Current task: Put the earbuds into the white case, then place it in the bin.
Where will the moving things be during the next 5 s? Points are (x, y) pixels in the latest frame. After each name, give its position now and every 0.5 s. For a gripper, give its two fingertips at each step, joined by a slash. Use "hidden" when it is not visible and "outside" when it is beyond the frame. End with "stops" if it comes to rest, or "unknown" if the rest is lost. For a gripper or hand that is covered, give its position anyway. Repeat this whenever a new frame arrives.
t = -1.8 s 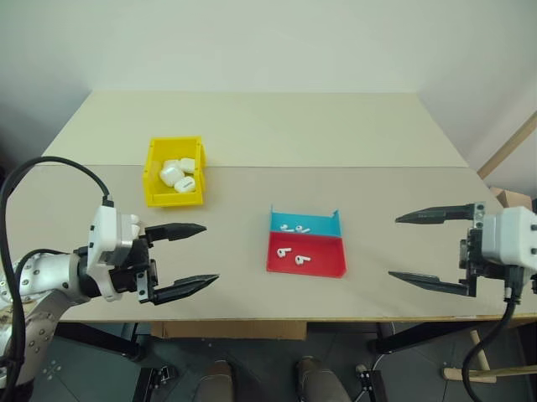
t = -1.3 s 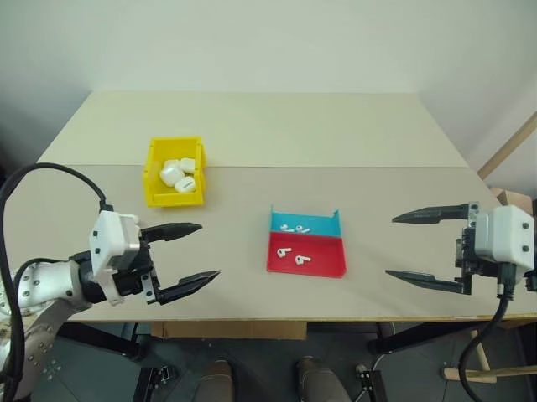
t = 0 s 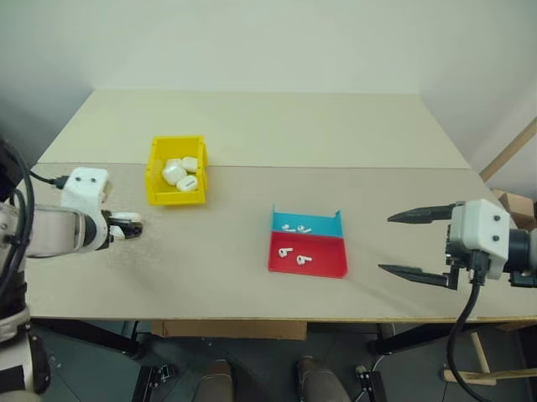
white earbud charging case: (127, 225) (127, 225) (127, 225) (127, 225) (127, 225) (127, 225) (130, 224) (148, 189) (217, 181) (234, 214) (228, 243)
left gripper: (135, 222)/(142, 229) (124, 218)/(132, 229) (125, 217)/(133, 232) (128, 216)/(137, 229) (129, 217)/(141, 230) (132, 217)/(146, 231) (134, 218)/(144, 232) (146, 186)/(165, 203) (216, 179)/(237, 200) (234, 205)/(251, 237) (228, 230)/(242, 267)
right gripper: (387, 219)/(378, 265) (391, 224)/(380, 268) (392, 224)/(378, 267) (393, 224)/(377, 265) (393, 228)/(377, 267) (394, 232)/(378, 271) (395, 234)/(378, 272) (395, 217)/(378, 256) (348, 229)/(353, 275) (316, 242)/(319, 282) (302, 248)/(302, 274)

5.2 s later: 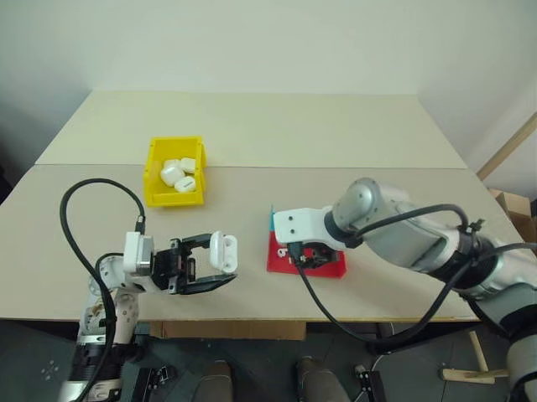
white earbud charging case: (224, 252) (220, 257) (219, 258) (219, 257) (219, 255) (228, 243) (243, 235) (248, 234) (249, 237) stops
white earbud: (303, 260) (303, 260) (303, 260) hidden hidden (297, 211) (304, 171) (300, 188) (273, 214) (264, 218) (258, 223)
left gripper: (224, 239)/(237, 275) (221, 245)/(233, 281) (220, 245)/(232, 281) (220, 244)/(232, 281) (220, 242)/(232, 278) (228, 230)/(244, 269) (242, 224)/(259, 265) (247, 222)/(264, 265) (248, 224)/(266, 266) stops
right gripper: (300, 250)/(300, 267) (300, 254)/(300, 269) (300, 255)/(300, 268) (300, 257)/(300, 265) (300, 257)/(300, 264) (299, 207)/(294, 217) (304, 163)/(294, 178) (297, 179)/(289, 197) (268, 204)/(264, 224) (260, 208)/(256, 228) (259, 209)/(256, 228)

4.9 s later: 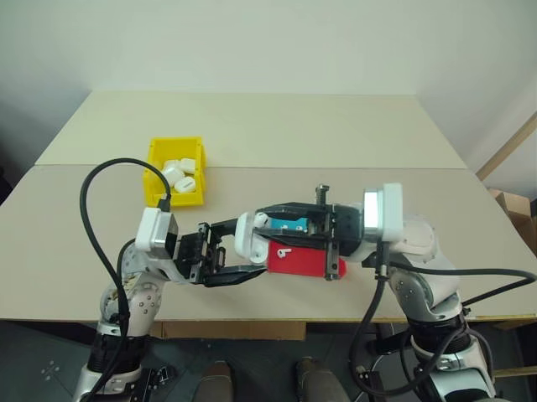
white earbud charging case: (252, 238) (239, 246) (227, 254) (219, 267) (214, 279) (218, 273) (222, 271) (225, 270) (225, 270) (224, 269) (226, 262)
white earbud: (260, 220) (248, 232) (235, 244) (227, 258) (222, 269) (226, 264) (230, 262) (232, 260) (232, 260) (232, 259) (234, 252)
white earbud: (302, 229) (302, 229) (302, 229) (300, 229) (297, 228) (297, 228) (297, 228) hidden hidden hidden (292, 168)
left gripper: (251, 224)/(268, 268) (239, 232)/(253, 275) (226, 240)/(239, 282) (219, 251)/(231, 294) (216, 261)/(227, 305) (219, 258)/(232, 299) (223, 255)/(235, 297) (225, 254)/(237, 295) (225, 253)/(238, 295) (225, 252)/(238, 294) (227, 246)/(240, 288)
right gripper: (256, 211)/(253, 229) (272, 200)/(268, 222) (287, 188)/(283, 215) (294, 196)/(290, 216) (297, 208)/(294, 221) (296, 217)/(294, 228) (295, 221)/(294, 231) (295, 222)/(295, 231) (295, 224)/(295, 231) (295, 224)/(294, 231) (294, 185)/(292, 193)

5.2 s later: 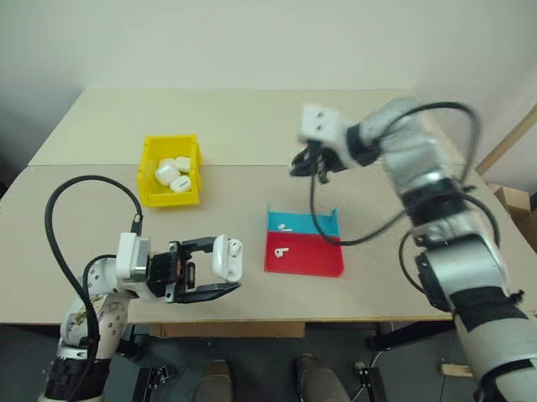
white earbud charging case: (227, 258) (246, 236) (257, 226) (263, 223) (267, 223) (268, 222) (269, 220) stops
white earbud: (235, 249) (253, 227) (265, 217) (272, 214) (275, 213) (277, 213) (277, 211) (276, 213) (276, 210) hidden hidden
white earbud: (292, 168) (313, 169) (305, 187) (287, 207) (275, 220) (273, 225) (276, 229) (277, 231) (276, 228) stops
left gripper: (228, 243)/(242, 284) (245, 223)/(260, 264) (256, 212)/(272, 254) (263, 210)/(279, 252) (267, 210)/(283, 251) (268, 209)/(284, 250) (268, 208)/(284, 249) (268, 209)/(284, 250) (269, 207)/(284, 245) stops
right gripper: (294, 162)/(290, 173) (314, 162)/(306, 177) (305, 179)/(296, 196) (286, 198)/(279, 215) (275, 211)/(267, 228) (273, 217)/(265, 233) (275, 213)/(263, 248) (294, 193)/(285, 224) (266, 178)/(264, 183) (264, 190)/(263, 195) (263, 202)/(261, 207)

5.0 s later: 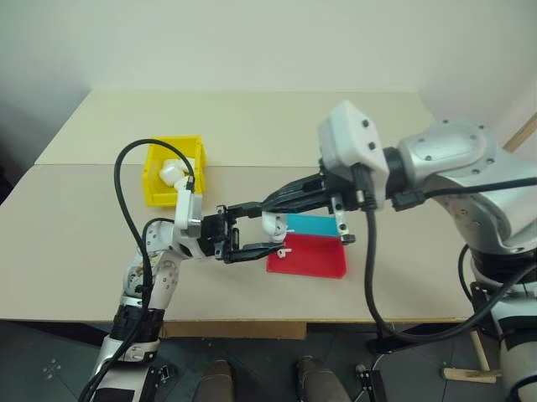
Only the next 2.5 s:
white earbud charging case: (274, 220) (243, 196) (203, 167) (164, 137) (175, 165) (182, 182)
left gripper: (270, 208)/(285, 245) (237, 188)/(254, 215) (195, 164)/(215, 179) (154, 141)/(175, 143) (176, 169)/(198, 184) (199, 187)/(220, 216)
right gripper: (263, 203)/(261, 208) (280, 198)/(280, 202) (296, 190)/(296, 193) (312, 183)/(312, 185) (331, 207)/(331, 211) (354, 233)/(354, 236)

